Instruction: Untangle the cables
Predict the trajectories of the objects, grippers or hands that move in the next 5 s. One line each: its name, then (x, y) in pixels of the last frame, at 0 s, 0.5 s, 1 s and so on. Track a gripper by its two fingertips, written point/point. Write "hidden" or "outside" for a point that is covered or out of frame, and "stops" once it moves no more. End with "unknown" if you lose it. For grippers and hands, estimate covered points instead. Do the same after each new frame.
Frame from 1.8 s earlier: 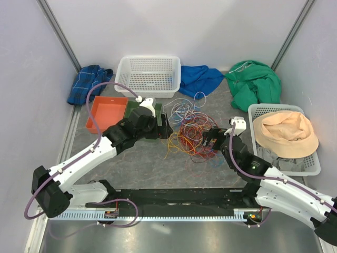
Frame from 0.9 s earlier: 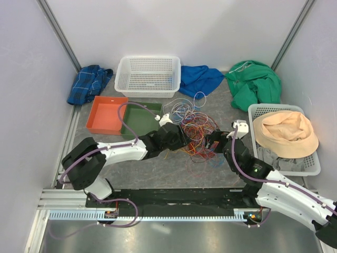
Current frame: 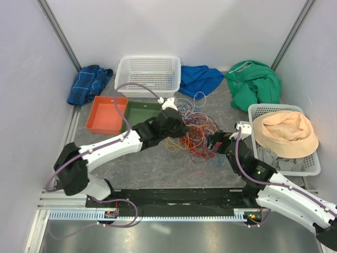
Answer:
yellow cable: (181, 139) (174, 126) (169, 100) (169, 96) (170, 98) (178, 106) (187, 114) (192, 118) (196, 116) (196, 115) (189, 95)
robot's left gripper: (188, 130)/(188, 130) (163, 95)/(163, 95) (156, 50)/(156, 50) (162, 46)/(162, 46) (170, 52)/(170, 52) (155, 72)/(155, 72) (146, 105)/(164, 107) (169, 102)/(183, 114) (183, 99)/(195, 110) (188, 100)/(188, 100) (174, 51)/(174, 51)
robot's right gripper: (208, 135)/(225, 136) (209, 134)/(225, 136) (202, 134)/(219, 134) (188, 131)/(204, 127) (164, 122)/(178, 116) (174, 100)/(174, 100) (193, 63)/(193, 63) (191, 72)/(191, 72) (188, 78)/(188, 78) (188, 81)/(196, 80) (203, 95)/(225, 95)

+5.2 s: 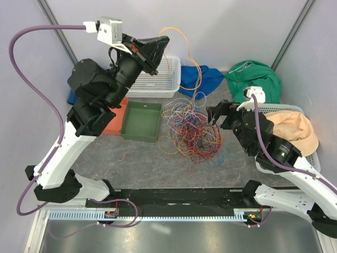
yellow cable: (185, 76) (173, 67) (151, 71) (130, 75) (100, 92) (100, 86) (113, 93) (145, 113) (142, 122) (144, 123) (141, 124)
robot's left gripper: (168, 37)/(168, 37) (155, 29)/(155, 29) (131, 27)/(131, 27) (90, 44)/(90, 44) (65, 48)/(65, 48) (68, 45)/(68, 45) (105, 55)/(105, 55) (130, 86)/(130, 86) (142, 108)/(142, 108) (136, 114)/(149, 107) (134, 105)/(149, 98)
robot's right gripper: (209, 107)/(229, 107) (205, 119)/(224, 120) (204, 125)/(223, 125) (201, 127)/(219, 127) (195, 131)/(213, 130) (195, 131)/(212, 129) (192, 133)/(209, 131) (194, 135)/(211, 134) (194, 137)/(211, 135) (195, 136)/(212, 135) (196, 137)/(213, 136)

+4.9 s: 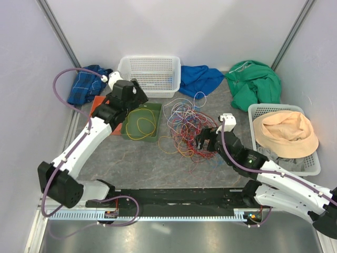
thin red cable: (194, 138) (194, 138) (194, 138) (193, 137) (195, 118) (194, 99) (192, 78) (197, 81) (197, 82) (194, 79) (193, 78)
thin red cable: (198, 161) (198, 161) (198, 161) (198, 161) (198, 159) (197, 158) (195, 157) stops
robot's left gripper: (129, 104)/(144, 95) (176, 138)/(188, 139) (181, 148)/(192, 148) (187, 142)/(187, 142) (199, 103)/(199, 103) (200, 84)/(200, 84) (183, 46)/(183, 46) (197, 57)/(197, 57) (197, 58)/(197, 58) (191, 54)/(191, 54) (191, 53)/(191, 53)
robot's right gripper: (196, 136)/(213, 136) (202, 140)/(219, 140) (205, 143)/(222, 144) (206, 143)/(223, 144) (214, 136)/(230, 137) (211, 127)/(227, 126) (210, 129)/(226, 127) (190, 129)/(205, 125) (198, 114)/(199, 114) (202, 128)/(216, 130) (196, 123)/(212, 125)

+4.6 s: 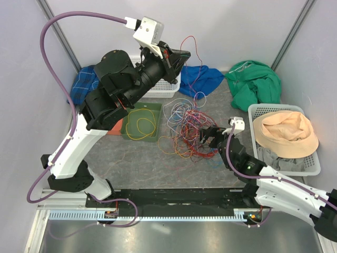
thin red cable: (193, 78) (193, 77) (192, 71) (192, 59) (193, 54) (193, 56) (177, 57) (166, 55) (162, 54) (152, 71) (147, 78)
thin red cable: (192, 157) (192, 157) (192, 156) (191, 155) (191, 154) (191, 154) (220, 121) (237, 120) (233, 149) (224, 145) (223, 146)
robot's left gripper: (190, 53)/(190, 53) (191, 54)/(191, 54) (181, 38)/(181, 38) (162, 15)/(162, 15) (185, 28)/(185, 28) (185, 32)/(185, 32) (161, 31)/(161, 31) (153, 41)/(153, 41) (145, 35)/(145, 35) (137, 53)/(149, 49) (158, 59)/(176, 56)
robot's right gripper: (200, 128)/(216, 130) (199, 120)/(205, 120) (209, 133)/(209, 133) (206, 140)/(218, 144) (198, 126)/(210, 123) (189, 127)/(191, 127) (227, 113)/(227, 113) (245, 112)/(245, 112) (232, 117)/(232, 117) (220, 118)/(220, 118) (219, 116)/(219, 116)

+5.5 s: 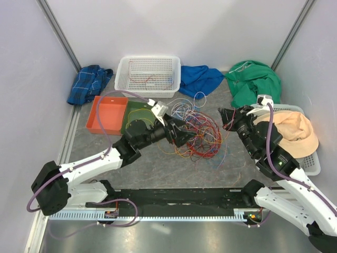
thin red cable: (222, 144) (221, 137) (219, 138) (179, 98) (165, 66) (151, 37) (152, 47) (154, 65) (151, 68) (151, 72) (153, 74)
robot's left gripper: (186, 122)/(196, 132) (209, 129)/(216, 142) (222, 132)/(222, 132) (192, 83)/(192, 83) (167, 26)/(167, 26) (148, 7)/(148, 7) (148, 30)/(151, 29) (137, 41)/(153, 36) (134, 57)/(149, 52) (139, 67)/(151, 58) (152, 77)/(164, 68)
robot's right gripper: (220, 108)/(220, 108) (213, 112)/(213, 112) (213, 114)/(216, 114) (220, 118)/(236, 121) (219, 120)/(235, 124) (209, 129)/(225, 132) (206, 132)/(222, 134) (204, 133)/(220, 135) (205, 133)/(220, 136) (194, 122)/(210, 125) (169, 103)/(184, 103)

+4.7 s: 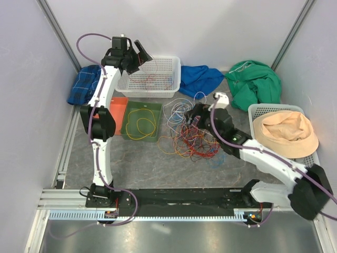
thin red cable: (151, 73) (154, 74) (157, 75) (160, 73) (162, 61) (163, 55) (159, 68) (157, 75) stops
robot's left gripper: (140, 69)/(152, 60) (157, 75)/(170, 67) (159, 75)/(173, 68) (156, 76)/(171, 70) (148, 84)/(162, 78) (149, 92)/(163, 87) (145, 92)/(160, 86) (143, 91)/(158, 84) (166, 107)/(182, 105) (175, 132)/(190, 131) (170, 139)/(185, 139)
robot's right gripper: (186, 113)/(202, 115) (164, 97)/(178, 96) (158, 96)/(171, 94) (166, 91)/(166, 91) (168, 52)/(168, 52) (169, 41)/(169, 41) (168, 51)/(168, 51) (159, 68)/(174, 69) (198, 75)/(213, 82) (211, 118)/(227, 124) (212, 136)/(224, 139)

